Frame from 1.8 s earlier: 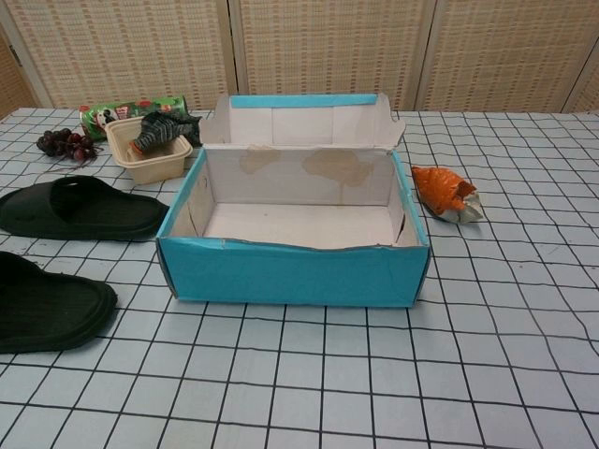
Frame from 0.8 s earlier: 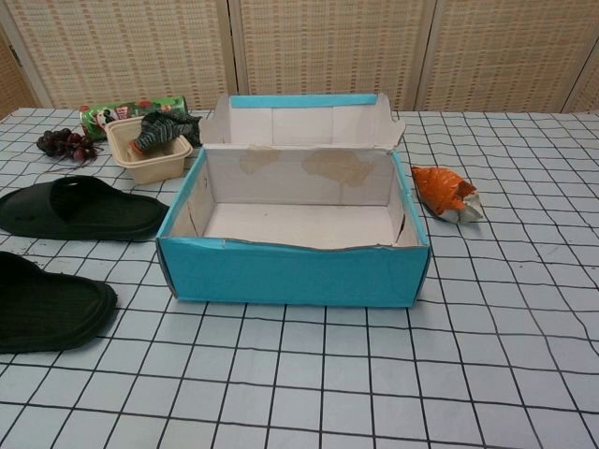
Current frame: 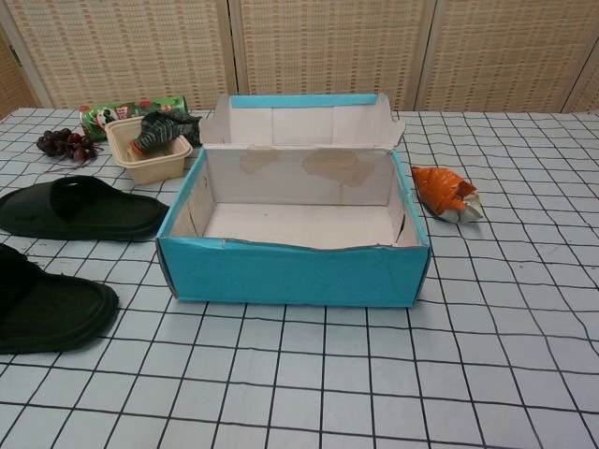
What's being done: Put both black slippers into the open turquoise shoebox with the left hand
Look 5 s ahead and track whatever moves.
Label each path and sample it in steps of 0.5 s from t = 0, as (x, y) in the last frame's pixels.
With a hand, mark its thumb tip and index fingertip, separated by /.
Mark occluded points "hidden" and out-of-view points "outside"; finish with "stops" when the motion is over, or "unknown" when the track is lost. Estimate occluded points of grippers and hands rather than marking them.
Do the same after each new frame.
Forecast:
black slipper: (19, 304) (17, 303) (19, 302) (19, 287) (16, 228) (76, 165) (225, 144) (306, 155) (298, 176) (283, 205) (286, 220)
turquoise shoebox: (296, 208) (296, 208) (296, 208) (296, 208) (296, 208) (296, 208) (296, 208) (296, 208) (290, 208) (276, 207) (279, 212)
left robot hand: (0, 313)/(33, 265) (0, 311)/(38, 267) (1, 309)/(42, 268) (1, 295)/(26, 255) (0, 235)/(7, 191) (57, 176)/(65, 123) (198, 162)/(217, 102) (287, 174)/(299, 120) (291, 191)/(300, 148) (280, 221)/(287, 178) (279, 234)/(304, 182)

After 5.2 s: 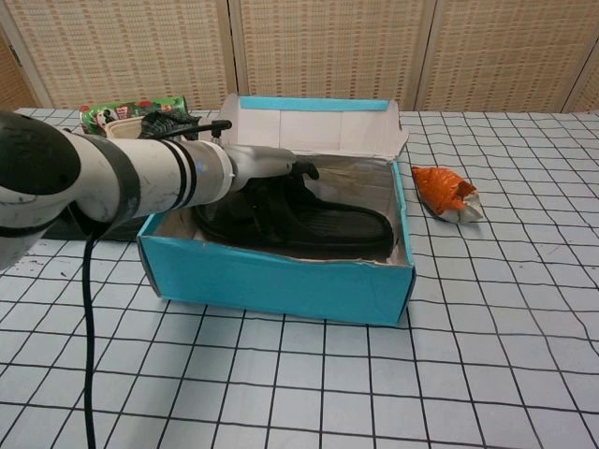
black slipper: (81, 210) (81, 210) (81, 210) (81, 210) (81, 210) (80, 210) (80, 210) (76, 208) (59, 189) (48, 144) (57, 104)
left robot hand: (282, 234)/(317, 177) (280, 221)/(319, 159) (259, 199)/(313, 138) (139, 148)/(179, 78) (48, 188)/(88, 125) (55, 222)/(96, 163) (63, 225)/(98, 172) (58, 224)/(92, 186) (36, 205)/(69, 172) (17, 153)/(52, 125) (20, 112)/(52, 85)

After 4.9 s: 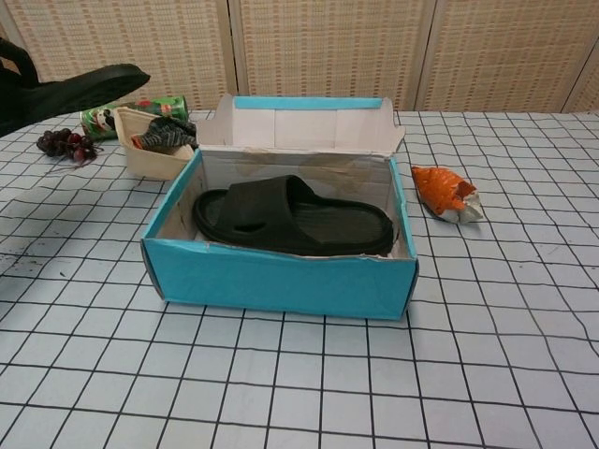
black slipper: (291, 218) (291, 218) (291, 218) (291, 218) (290, 219) (292, 220) (284, 220) (282, 221) (280, 222) (276, 222) (275, 220)
black slipper: (41, 103) (123, 109) (218, 143) (242, 183) (261, 210) (280, 211) (260, 229) (258, 244) (258, 254) (255, 266) (256, 263)
turquoise shoebox: (287, 213) (287, 213) (287, 213) (283, 213) (280, 215) (287, 216) (271, 218) (268, 222) (267, 224) stops
beige food container: (155, 146) (143, 155) stops
left robot hand: (5, 110)/(36, 84) (80, 121)/(114, 87) (183, 151)/(216, 121) (216, 180)/(247, 157) (247, 198)/(274, 176) (266, 189)/(286, 167) (255, 214)/(276, 190) (256, 234)/(276, 210) (256, 244)/(276, 224) (248, 259)/(265, 239) (251, 254)/(288, 251)

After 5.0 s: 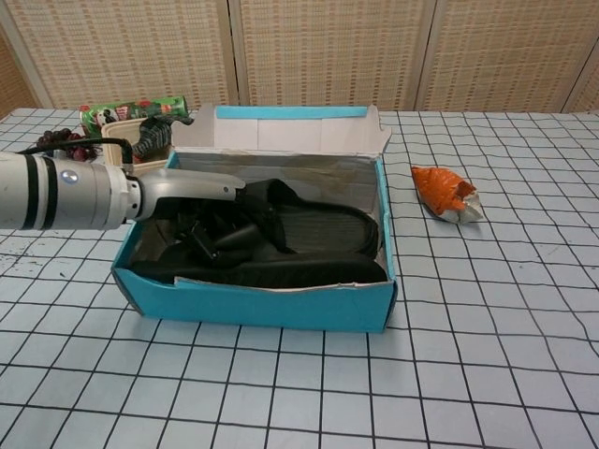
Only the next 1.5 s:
left robot hand: (251, 254)/(288, 251) (251, 248)/(299, 188) (245, 214)/(299, 152) (94, 176)/(146, 97)

